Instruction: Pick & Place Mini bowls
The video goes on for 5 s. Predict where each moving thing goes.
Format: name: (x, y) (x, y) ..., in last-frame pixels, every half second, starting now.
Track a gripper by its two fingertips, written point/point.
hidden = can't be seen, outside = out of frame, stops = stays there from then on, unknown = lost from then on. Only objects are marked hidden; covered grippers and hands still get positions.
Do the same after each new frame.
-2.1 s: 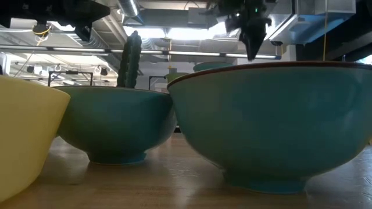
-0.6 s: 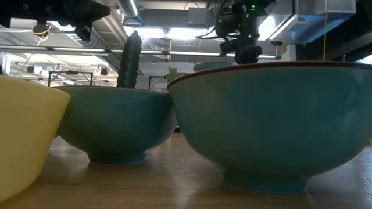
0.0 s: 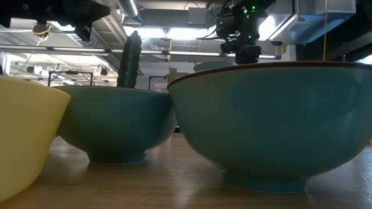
robot's left gripper: (109, 11)/(109, 11) (109, 11)/(109, 11) (109, 13)/(108, 13) (110, 17)/(109, 17) (111, 21)/(111, 21) (113, 31)/(113, 31) (113, 7)/(113, 6) outside (100, 10)/(100, 10) (102, 35)/(101, 35) (105, 34)/(105, 34)
robot's right gripper: (242, 81)/(242, 81) (242, 78)/(242, 77) (231, 37)/(232, 42) outside outside outside outside outside (297, 7)/(297, 8) (288, 35)/(288, 35) (288, 35)/(288, 35)

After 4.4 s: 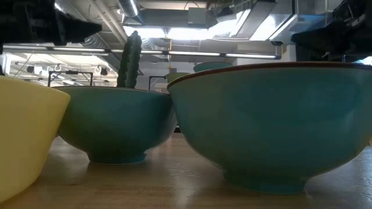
robot's left gripper: (101, 28)/(101, 28) (107, 35)/(106, 35) (104, 54)/(104, 54) (106, 50)/(106, 50) (97, 48)/(96, 47) (66, 65)/(56, 59) (69, 86)/(55, 80) (57, 108)/(37, 103) (61, 109)/(41, 105) (70, 110)/(53, 107) (63, 125)/(42, 124)

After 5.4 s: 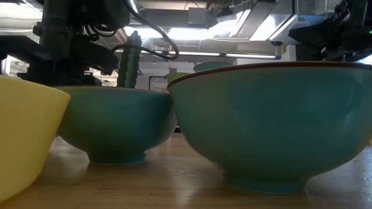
small green bowl: hidden (62, 93) (57, 25) (97, 42) (131, 41) (166, 39) (183, 52) (181, 68) (181, 71) (182, 72) (181, 75)
robot's left gripper: (56, 124)/(51, 124) (76, 91)/(75, 90) (88, 33)/(87, 33) (99, 46)/(99, 46) (136, 22)/(137, 22) (170, 11)/(170, 11) (178, 59)/(178, 59) (177, 65)/(177, 65) (176, 66)/(176, 66) (179, 68)/(179, 68) (177, 73)/(177, 73)

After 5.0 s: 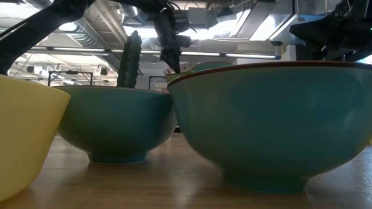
robot's left gripper: (177, 73)/(177, 73) (180, 72)/(181, 71) (176, 72)/(177, 73) (186, 58)/(186, 58) (189, 69)/(189, 69) (187, 73)/(187, 73) (186, 73)/(186, 73) (191, 70)/(191, 70) (189, 74)/(189, 74) (190, 10)/(190, 10) outside
robot's right gripper: (288, 24)/(287, 25) (288, 24)/(287, 25) (287, 25)/(287, 26) (287, 25)/(287, 26) (289, 21)/(289, 22) (289, 21)/(289, 22) (289, 21)/(289, 22) (289, 21)/(289, 22) (290, 20)/(289, 21) (295, 10)/(294, 11) (295, 10)/(294, 11)

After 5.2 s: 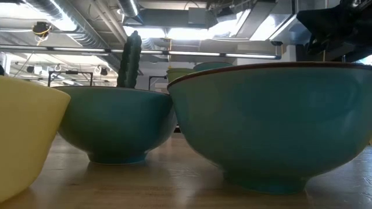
robot's left gripper: outside outside (113, 12)/(113, 12) (114, 7)/(114, 7) (113, 8)/(112, 7) outside (115, 11)/(114, 11) (114, 14)/(114, 14) (99, 26)/(98, 26) (116, 1)/(116, 1) (116, 9)/(115, 8)
robot's right gripper: (295, 9)/(294, 10) (289, 19)/(289, 20) (285, 41)/(285, 42) (284, 43)/(284, 44) (287, 35)/(286, 36) outside/(293, 0) outside/(232, 1) (223, 38)/(214, 57) (219, 60)/(211, 81) (234, 75)/(225, 92) (218, 89)/(214, 100)

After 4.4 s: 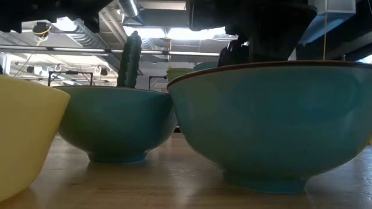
teal bowl with brown rim: (273, 124) (274, 125) (276, 125) (276, 126) (275, 124) (257, 88) (226, 41) (211, 25) (210, 39) (212, 53) (213, 59)
robot's left gripper: outside (116, 8)/(115, 7) (116, 9)/(115, 8) (116, 9)/(115, 9) (115, 10)/(115, 9) (115, 11)/(115, 10) (114, 8)/(114, 7) outside (113, 14)/(113, 14) (113, 14)/(113, 14) (114, 9)/(113, 9)
robot's right gripper: (236, 73)/(227, 91) (215, 91)/(211, 100) (232, 98)/(226, 110) (229, 123)/(225, 128) (221, 120)/(220, 121) (223, 72)/(222, 73) (199, 18)/(199, 19) (213, 31)/(214, 32) (212, 49)/(213, 50) (216, 55)/(217, 56) (217, 64)/(218, 65)

